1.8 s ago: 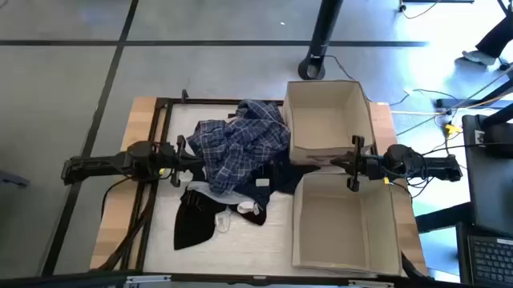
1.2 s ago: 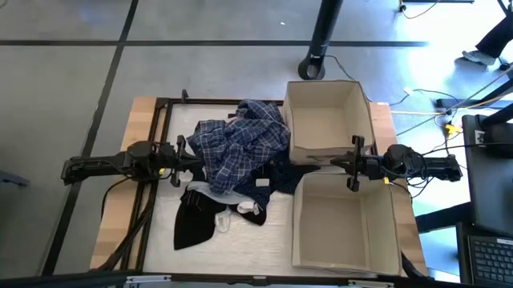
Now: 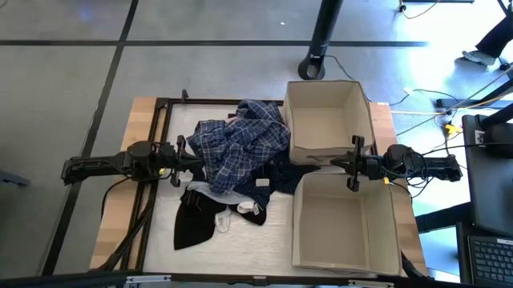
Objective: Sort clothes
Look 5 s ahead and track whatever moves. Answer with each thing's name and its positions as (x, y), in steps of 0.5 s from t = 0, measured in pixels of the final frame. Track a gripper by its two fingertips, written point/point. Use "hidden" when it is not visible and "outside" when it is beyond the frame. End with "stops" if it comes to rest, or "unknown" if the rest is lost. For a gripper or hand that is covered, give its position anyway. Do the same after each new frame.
robot's left gripper: (203, 161)/(203, 161) (203, 161)/(203, 161) (203, 161)/(203, 161) (203, 161)/(203, 161) (198, 154)/(198, 154) (187, 146)/(187, 146) (193, 150)/(193, 150) stops
robot's right gripper: (330, 163)/(330, 162) (330, 163)/(330, 162) (330, 163)/(330, 162) (330, 163)/(330, 162) (336, 157)/(336, 156) (338, 143)/(338, 142) (295, 129)/(295, 128) (254, 122)/(254, 120) (243, 141)/(236, 123) (244, 148)/(233, 130) (235, 151)/(226, 137)

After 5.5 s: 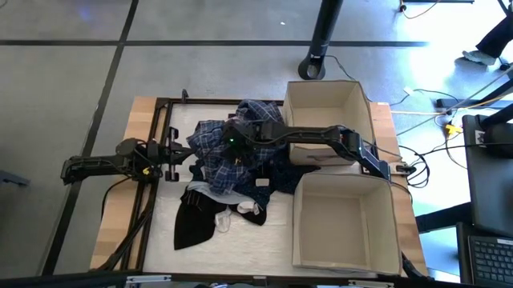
blue plaid shirt: (239, 144) (238, 142) (241, 132) (262, 106) (299, 82) (314, 88) (306, 105) (298, 115) (294, 119) stops
robot's right gripper: (230, 147)/(229, 146) (228, 134)/(228, 134) (239, 111)/(239, 111) (268, 73)/(268, 72) (336, 22)/(336, 22) (364, 34)/(364, 33) (364, 69)/(364, 68) (349, 98)/(349, 97) (338, 116)/(338, 110) (313, 117)/(317, 100) (327, 115)/(328, 99)

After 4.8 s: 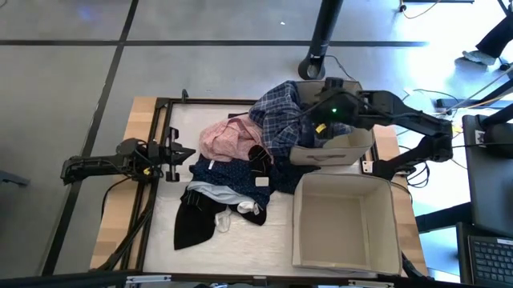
blue plaid shirt: (296, 119) (296, 120) (296, 120) (296, 120) (298, 119) (300, 117) (306, 113) (312, 109) (310, 117) stops
robot's right gripper: (312, 113)/(315, 96) (323, 138)/(323, 122) (276, 142)/(274, 127) (284, 139)/(280, 126) (284, 131)/(281, 122) (285, 122)/(285, 120) (302, 98)/(302, 97) (332, 87)/(333, 86) (329, 115)/(329, 114) (329, 119)/(330, 111) (302, 107)/(308, 89)

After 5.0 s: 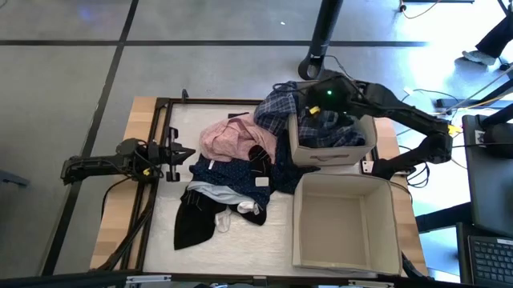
blue plaid shirt: (309, 119) (309, 119) (308, 118) (309, 118) (311, 118) (312, 116) (320, 110) (325, 114) (324, 118) stops
robot's right gripper: (302, 107)/(308, 89) (283, 119)/(285, 103) (279, 116)/(280, 99) (269, 114)/(271, 97) (278, 114)/(278, 103) (278, 100)/(278, 98) (320, 63)/(320, 63) (341, 80)/(341, 80) (337, 104)/(339, 99) (311, 111)/(315, 96) (256, 159)/(252, 144)

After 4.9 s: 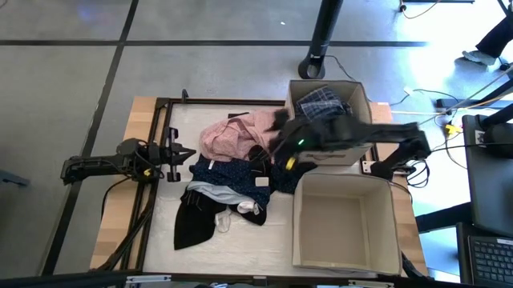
navy dotted garment with light blue lining: (249, 176) (249, 176) (249, 176) (248, 172) (246, 167) (250, 156) (282, 116) (314, 90) (323, 99) (322, 115) (319, 119)
black striped sock: (260, 164) (260, 164) (260, 164) hidden hidden hidden (244, 128) hidden (285, 130) stops
white sock: (248, 203) (248, 203) (248, 203) (248, 200) (248, 195) (249, 190) (251, 183) stops
robot's left gripper: (196, 152)/(196, 152) (199, 154)/(199, 154) (203, 161)/(203, 161) (203, 161)/(203, 161) (203, 161)/(203, 161) (203, 161)/(203, 161) (200, 155)/(200, 155) (187, 145)/(187, 145) (188, 146)/(188, 146) (187, 145)/(187, 145) (184, 144)/(184, 144)
robot's right gripper: (265, 148)/(262, 133) (238, 184)/(231, 172) (238, 186)/(231, 175) (236, 176)/(235, 174) (236, 164)/(236, 163) (252, 133)/(252, 133) (303, 67)/(304, 66) (373, 16)/(373, 15) (361, 56)/(362, 55) (336, 95)/(336, 94) (336, 115)/(338, 110)

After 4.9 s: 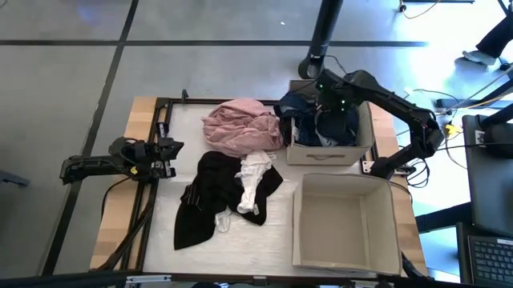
black striped sock: (285, 130) (285, 130) (285, 130) (285, 130) (285, 130) (285, 130) hidden hidden hidden hidden (279, 151)
robot's right gripper: (337, 115)/(337, 112) (303, 109)/(304, 96) (304, 112)/(304, 110) (335, 117)/(335, 117) (338, 131)/(339, 125) (304, 121)/(306, 105) (278, 141)/(276, 126) (285, 142)/(283, 128) (290, 138)/(289, 128) (290, 133)/(290, 132) (280, 143)/(280, 142)

